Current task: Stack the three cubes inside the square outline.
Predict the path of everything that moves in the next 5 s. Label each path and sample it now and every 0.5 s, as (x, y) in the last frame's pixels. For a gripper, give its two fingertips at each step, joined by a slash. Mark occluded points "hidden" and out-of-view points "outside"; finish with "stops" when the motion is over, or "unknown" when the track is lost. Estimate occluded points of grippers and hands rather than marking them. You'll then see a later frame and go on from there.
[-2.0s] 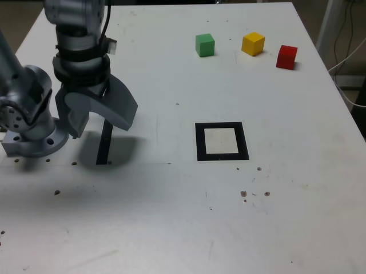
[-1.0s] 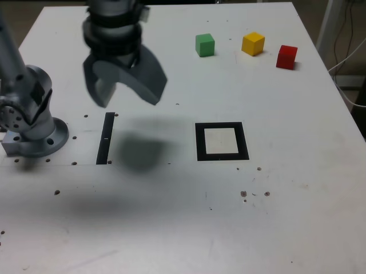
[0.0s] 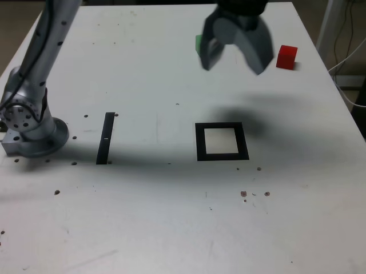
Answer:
red cube: (287, 57) (287, 57) (287, 57) (287, 57) (286, 57) (286, 58) (285, 58) (284, 58) (284, 52) (289, 52) (228, 81)
gripper: (259, 90)/(214, 66) (322, 66)/(272, 53) (313, 65)/(270, 51) (309, 67)/(270, 53) (309, 73)/(273, 59) (307, 72)/(276, 60) (296, 67)/(280, 62) (290, 63)/(284, 61) (289, 57)/(283, 55) (293, 58)/(288, 57) (223, 76)/(218, 76)

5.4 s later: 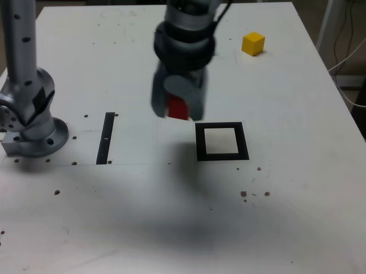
red cube: (178, 105) (198, 115) (223, 132) stops
gripper: (175, 110)/(170, 109) (195, 121)/(189, 120) (222, 140)/(214, 139) (225, 140)/(214, 140) (256, 143)/(211, 139) (256, 128)/(205, 123) (268, 56)/(220, 47) (270, 32)/(230, 17) (271, 41)/(237, 22) (271, 53)/(240, 34) (269, 59)/(243, 43)

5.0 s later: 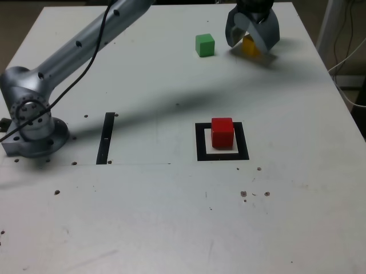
yellow cube: (253, 45) (252, 45) (251, 45) (256, 33) (240, 27) (210, 53) (210, 76) (215, 93) (220, 110) (223, 114) (223, 117)
gripper: (269, 59)/(243, 43) (262, 56)/(247, 48) (258, 53)/(248, 48) (263, 40)/(254, 36) (245, 35)/(235, 31) (217, 63)/(205, 60) (217, 89)/(203, 88) (217, 114)/(204, 112) (228, 124)/(213, 123) (252, 127)/(214, 124) (251, 132)/(198, 123)

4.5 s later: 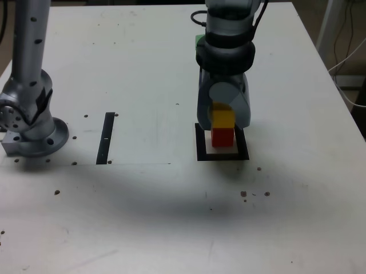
green cube: (205, 45) (205, 45) (205, 45) (205, 45) (205, 45) (204, 45) (201, 45) (200, 40) (205, 29) (206, 38) (205, 63)
gripper: (252, 127)/(214, 124) (251, 132)/(198, 123) (254, 70)/(202, 66) (233, 26)/(190, 24) (218, 38)/(180, 31) (218, 47)/(187, 40) (215, 52)/(193, 48) (204, 53)/(193, 51) (212, 38)/(202, 36) (215, 47)/(202, 45) (209, 77)/(194, 77)

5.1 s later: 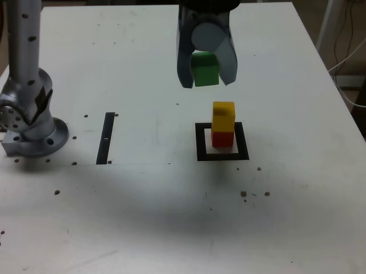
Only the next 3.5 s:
green cube: (205, 69) (216, 81) (223, 97) (225, 98) (225, 98) (225, 100) stops
gripper: (211, 83)/(196, 82) (220, 94)/(205, 92) (227, 109)/(212, 107) (237, 112)/(214, 108) (242, 114)/(213, 108) (262, 118)/(208, 107) (264, 95)/(206, 86) (209, 68)/(148, 62)

